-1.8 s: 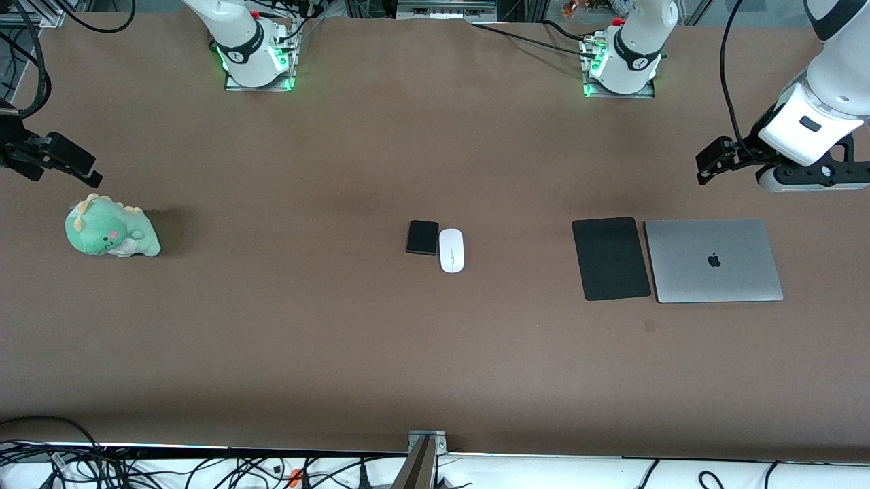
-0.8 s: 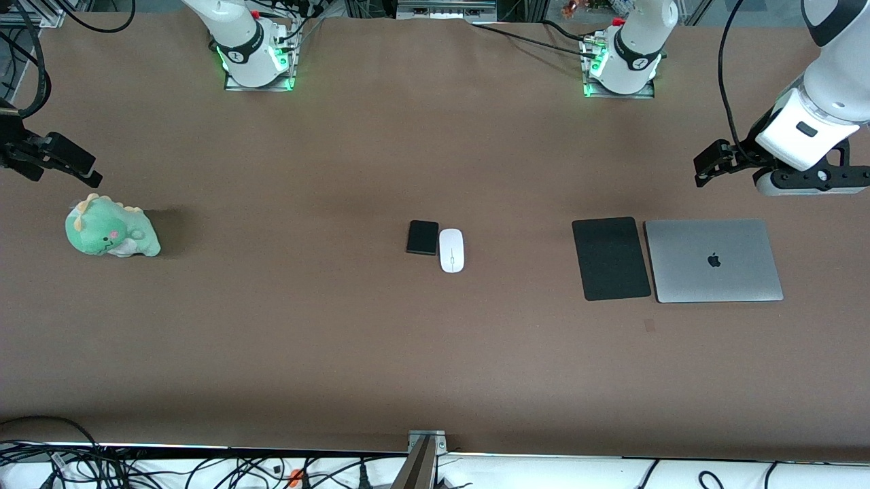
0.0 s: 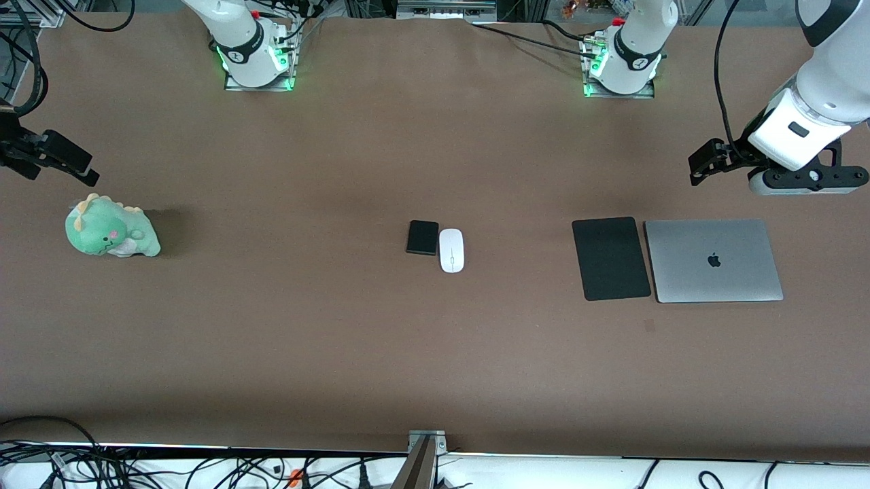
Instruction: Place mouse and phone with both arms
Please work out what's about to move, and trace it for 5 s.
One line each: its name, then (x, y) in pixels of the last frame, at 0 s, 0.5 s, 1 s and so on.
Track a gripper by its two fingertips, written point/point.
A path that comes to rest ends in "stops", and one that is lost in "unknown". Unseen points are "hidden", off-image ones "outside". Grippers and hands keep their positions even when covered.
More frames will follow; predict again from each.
robot's left gripper: (694, 180)/(747, 179) (694, 180)/(746, 179) (693, 179)/(746, 178) (693, 179)/(746, 178) (691, 180)/(743, 178) (679, 181)/(731, 178) (666, 182)/(715, 179) (614, 205)/(659, 200) (567, 219)/(608, 213) (562, 218)/(604, 212) (540, 213)/(581, 208)
robot's right gripper: (40, 175)/(94, 182) (40, 175)/(94, 182) (28, 175)/(84, 180) (23, 175)/(79, 180) (29, 177)/(85, 182) (38, 181)/(94, 184) (108, 204)/(158, 203) (190, 222)/(236, 223) (256, 219)/(299, 223) (268, 217)/(310, 222) (274, 212)/(316, 218)

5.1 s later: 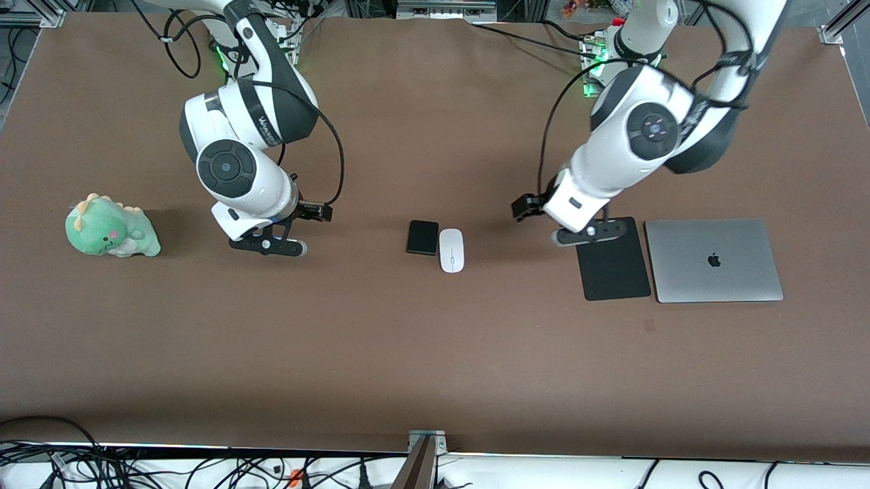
white computer mouse: (451, 250) (451, 250) (451, 250) hidden hidden hidden hidden hidden (495, 268) (533, 266) (591, 261)
robot's left gripper: (520, 216)/(560, 211) (474, 233)/(510, 227) (444, 241)/(480, 233) (436, 253)/(469, 246) (433, 255)/(467, 248) (437, 258)/(470, 250) (444, 261)/(470, 255) (445, 261)/(466, 256) (461, 274)/(482, 270) (522, 283)/(545, 281) (597, 277)/(620, 278)
robot's right gripper: (276, 211)/(318, 218) (275, 212)/(317, 218) (275, 212)/(317, 219) (275, 212)/(317, 219) (275, 212)/(317, 219) (275, 212)/(317, 219) (275, 212)/(317, 219) (275, 212)/(317, 219) (276, 212)/(317, 219) (281, 216)/(323, 224) (293, 219)/(334, 227)

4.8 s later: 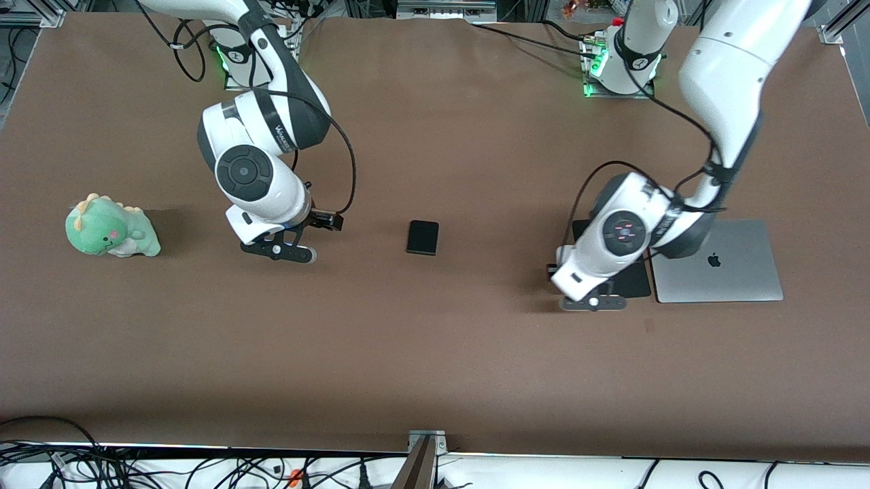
white computer mouse: (570, 265) (615, 256) stops
small black phone: (423, 238) (423, 238) (423, 238) (423, 238) (423, 238) (423, 238) (423, 238) (423, 238) (410, 246) (389, 260) (313, 264)
robot's left gripper: (559, 280)/(582, 280) (612, 268)/(635, 270) (606, 261)/(629, 263) (596, 263)/(628, 264) (599, 266)/(635, 268) (616, 261)/(656, 263) (639, 244)/(685, 241) (664, 220)/(716, 215) (675, 211)/(730, 205) (671, 208)/(725, 202) (707, 199)/(757, 189)
robot's right gripper: (287, 219)/(328, 227) (302, 219)/(342, 227) (344, 229)/(381, 236) (375, 230)/(410, 239) (390, 235)/(424, 243) (396, 237)/(430, 244) (405, 243)/(439, 249) (406, 245)/(440, 249) (408, 247)/(436, 250) (370, 263)/(400, 265) (295, 269)/(327, 268)

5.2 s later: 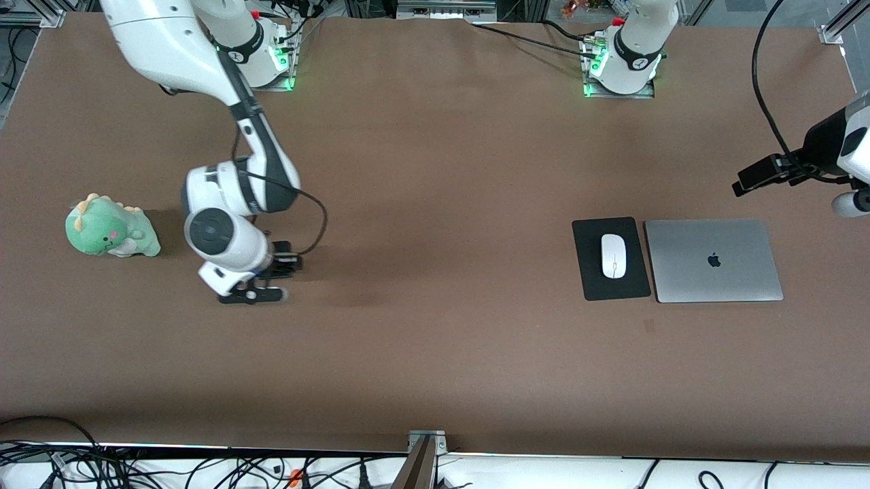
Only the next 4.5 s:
small black phone: (275, 261) (212, 233) (203, 236) stops
robot's left gripper: (735, 190)/(785, 180) (727, 185)/(778, 176) (719, 183)/(770, 175) (705, 180)/(757, 173) (706, 173)/(759, 165) stops
robot's right gripper: (259, 269)/(291, 269) (198, 239)/(228, 240) (177, 240)/(205, 244) (182, 245)/(210, 248) (181, 246)/(215, 251) (160, 232)/(196, 236) (122, 200)/(164, 203) (91, 184)/(138, 185) (58, 168)/(111, 169) (36, 164)/(91, 168)

